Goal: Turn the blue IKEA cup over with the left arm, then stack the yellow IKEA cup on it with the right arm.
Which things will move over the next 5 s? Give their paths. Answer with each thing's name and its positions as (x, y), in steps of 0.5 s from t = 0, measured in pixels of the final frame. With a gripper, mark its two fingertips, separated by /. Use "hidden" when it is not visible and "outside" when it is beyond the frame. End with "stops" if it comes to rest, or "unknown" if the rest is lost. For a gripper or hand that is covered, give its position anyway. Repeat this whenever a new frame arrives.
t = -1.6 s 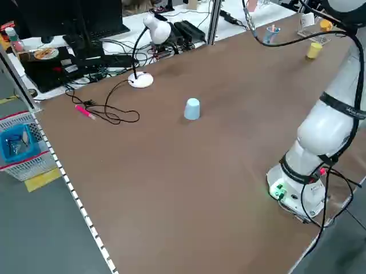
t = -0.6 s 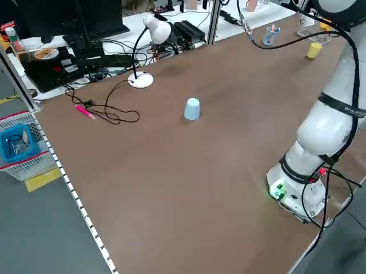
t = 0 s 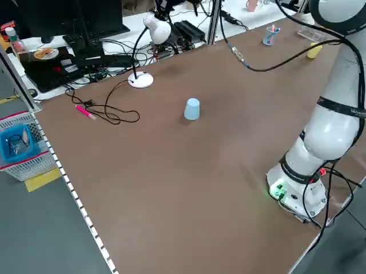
black two-finger gripper: (197, 14)/(184, 3) (195, 33)/(181, 21) (193, 53)/(178, 40) (193, 77)/(178, 63) (193, 100)/(178, 87) (192, 106)/(178, 92) (192, 112)/(177, 98) (194, 113)/(180, 100) (197, 111)/(184, 99) (200, 110)/(188, 100) (201, 109)/(189, 101)

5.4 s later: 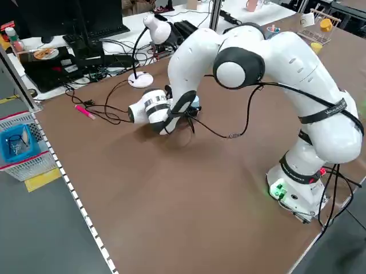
light blue plastic cup: (192, 107) (191, 102) (201, 81) (211, 61) (220, 50) (228, 42) (238, 43) (250, 50) (260, 57) (264, 64) (265, 70)
black two-finger gripper: (201, 108)/(189, 103) (199, 104)/(188, 98) (208, 84)/(199, 77) (216, 65)/(209, 56) (224, 55)/(218, 45) (232, 48)/(227, 37) (242, 50)/(238, 37) (252, 59)/(251, 44) (260, 66)/(262, 49) (263, 73)/(265, 56) (264, 78)/(266, 62)

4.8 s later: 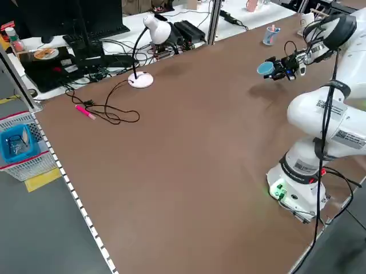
light blue plastic cup: (265, 69) (265, 72) (264, 75) (263, 76) stops
black two-finger gripper: (264, 77)/(266, 61) (264, 79)/(266, 63) (263, 80)/(266, 65) (264, 79)/(265, 65) (266, 77)/(264, 63) (267, 74)/(262, 62) (286, 64)/(285, 53) (306, 53)/(307, 44) (319, 47)/(319, 40) (322, 48)/(315, 43) (321, 48)/(314, 44)

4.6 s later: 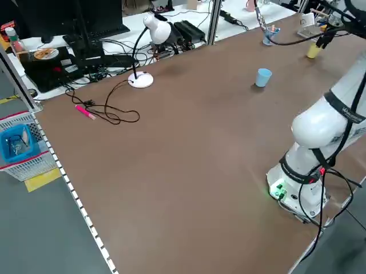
yellow plastic cup: (314, 50) (314, 50) (314, 50) (309, 47) (300, 41) (292, 37) (287, 39) (283, 43) (280, 49) (278, 55) (275, 60)
black two-finger gripper: (323, 49)/(314, 44) (321, 48)/(314, 44) (319, 47)/(314, 43) (314, 43)/(310, 40) (306, 38)/(302, 34) (299, 33)/(294, 30) (293, 35)/(288, 32) (289, 39)/(284, 36) (287, 44)/(281, 41) (284, 51)/(279, 48) (282, 56)/(276, 53)

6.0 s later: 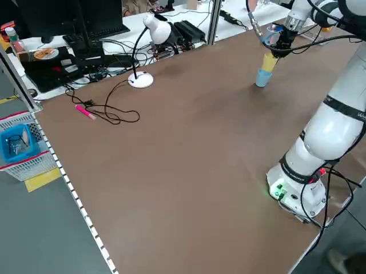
yellow plastic cup: (269, 63) (268, 64) (267, 64) (266, 66) (265, 70) (265, 73) stops
black two-finger gripper: (276, 59)/(271, 55) (275, 60)/(270, 56) (275, 61)/(269, 57) (274, 61)/(268, 57) (276, 62)/(267, 59) (278, 63)/(265, 60) (284, 53)/(269, 52) (293, 36)/(278, 36) (301, 19)/(287, 20) outside outside

